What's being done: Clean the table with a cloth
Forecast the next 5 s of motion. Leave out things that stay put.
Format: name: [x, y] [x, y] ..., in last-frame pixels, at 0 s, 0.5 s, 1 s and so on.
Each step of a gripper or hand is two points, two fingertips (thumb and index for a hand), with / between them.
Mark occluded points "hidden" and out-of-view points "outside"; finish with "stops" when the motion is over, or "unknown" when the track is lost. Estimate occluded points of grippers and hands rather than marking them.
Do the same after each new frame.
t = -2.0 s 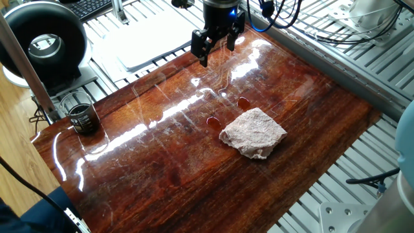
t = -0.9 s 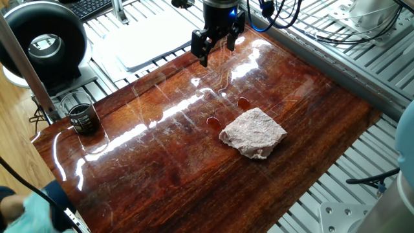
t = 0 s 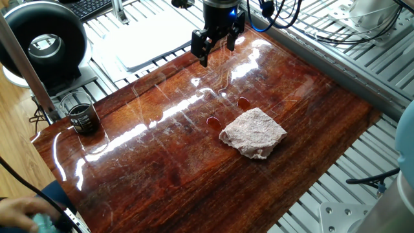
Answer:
turquoise cloth: [44, 226] [47, 226] hidden [49, 230] hidden hidden [59, 231] [118, 221] [148, 225] [151, 227] [151, 227]
hand on the left: [34, 226]/[55, 212] [41, 227]/[58, 215] outside [39, 232]/[62, 225] outside [36, 232]/[51, 228] [48, 232]/[69, 225] [80, 202]/[102, 191] [97, 209]/[118, 197] [152, 232]/[172, 230] outside
gripper: [206, 65]/[230, 51] [219, 63]/[219, 63] [226, 73]/[226, 73] [227, 72]/[227, 72] [235, 75]/[235, 75] [234, 63]/[234, 63] [234, 57]/[234, 57] [234, 56]/[234, 55] [232, 56]/[232, 56] [224, 67]/[224, 67] [231, 71]/[231, 70]

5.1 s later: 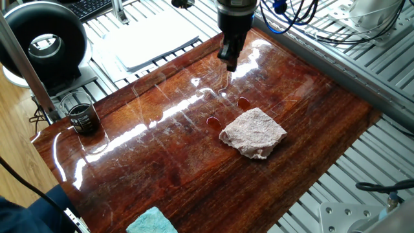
pale pink cloth: [254, 133] [254, 133] [254, 133] [254, 133] [253, 134] [253, 134] [253, 133] [252, 130] [251, 127] [248, 117] [244, 107]
dark grey towel: hidden hidden hidden hidden hidden [31, 224] [38, 219] [57, 205] [75, 192] [109, 181] [109, 182]
hand on the left: outside outside outside outside outside [17, 229]/[33, 211] [24, 219]/[40, 201] [40, 194]/[57, 175] [57, 170]/[74, 150] [96, 193]/[116, 174] [93, 203]/[114, 178]
hand on the right: outside outside outside outside outside [44, 228]/[40, 212] [52, 224]/[53, 209] [70, 213]/[87, 199] [89, 203]/[120, 190] [100, 201]/[121, 193] outside
gripper: [232, 71]/[232, 70] [237, 81]/[238, 79] [245, 104]/[251, 88] [249, 120]/[255, 105] [246, 129]/[253, 114] [242, 132]/[249, 118] [242, 125]/[244, 121] [244, 119]/[245, 118] [243, 110]/[243, 110] [241, 98]/[241, 98] [237, 89]/[237, 86]

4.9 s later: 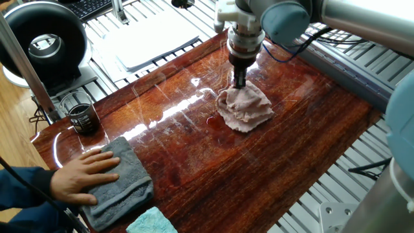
pale pink cloth: [245, 107] [243, 108] [243, 109] [243, 109] [243, 109] [243, 109] [244, 109] [245, 111] [241, 113] [233, 117] [223, 121]
pink striped towel: hidden hidden hidden hidden hidden [43, 219] [34, 230] hidden [52, 226] [46, 219] [45, 208]
hand on the left: [96, 201]/[119, 177] [79, 208]/[92, 183] outside outside outside [25, 219]/[40, 203] [31, 230]/[57, 225] outside [24, 231]/[39, 225] [20, 212]/[30, 202] [19, 182]/[29, 173]
gripper: [237, 88]/[237, 87] [236, 102]/[236, 82] [239, 109]/[241, 90] [235, 110]/[238, 92] [233, 109]/[234, 92] [235, 108]/[235, 92] [243, 111]/[242, 98] [244, 106]/[244, 106] [241, 108]/[241, 107] [230, 113]/[230, 113] [218, 119]/[218, 118]

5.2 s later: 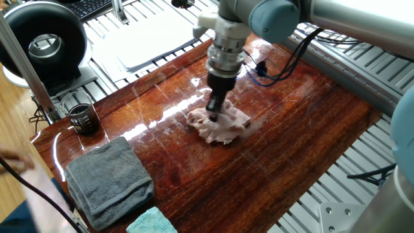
pale pink cloth: [219, 122] [213, 126] [221, 125] [229, 124] [239, 115] [240, 110] [233, 111] [224, 113] [218, 114] [215, 112] [216, 110]
pink striped towel: [47, 204] [31, 208] [38, 214] [45, 220] [36, 225] [23, 222] [32, 221] [45, 221] [47, 222] [18, 223] [40, 224]
hand on the left: [21, 170]/[33, 164] [6, 177]/[18, 168] [8, 201]/[17, 194] [9, 226]/[16, 219] [7, 222]/[14, 213] [7, 213]/[16, 200] [7, 219]/[16, 205] [9, 227]/[22, 210] [17, 225]/[41, 205] [9, 214]/[28, 202] [18, 225]/[45, 207]
gripper: [212, 121]/[212, 120] [204, 126]/[204, 125] [212, 129]/[212, 129] [227, 125]/[227, 124] [243, 110]/[243, 110] [247, 99]/[247, 99] [234, 104]/[234, 102] [220, 119]/[224, 99] [209, 125]/[214, 106] [208, 122]/[210, 106] [213, 111]/[213, 110]

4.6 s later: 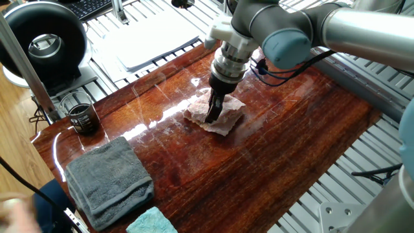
pale pink cloth: [215, 112] [217, 109] [226, 103] [242, 98] [246, 105] [241, 113] [237, 120] [231, 126] [221, 132] [222, 137] [222, 136]
pink striped towel: [17, 220] [45, 225] [49, 225] hidden hidden hidden [206, 203] [217, 208] [221, 203] [142, 175] [97, 165]
hand on the left: [8, 210]/[27, 199] [21, 228]/[50, 209] [27, 232]/[48, 227] [18, 232]/[34, 228] outside outside [82, 196]/[95, 179] [91, 209]/[109, 187] [82, 208]/[110, 189] [77, 206]/[100, 190] [54, 183]/[56, 150]
hand on the right: outside outside outside outside outside outside [191, 227]/[206, 227] [215, 222]/[239, 227] [223, 208]/[235, 222] [123, 188]/[146, 179] [88, 186]/[106, 166]
gripper: [208, 121]/[210, 107] [214, 109]/[214, 108] [223, 103]/[223, 102] [238, 97]/[238, 96] [241, 104]/[241, 104] [239, 113]/[239, 113] [229, 124]/[229, 123] [220, 129]/[220, 129] [206, 137]/[220, 122] [218, 127]/[220, 124] [235, 101]/[235, 101]

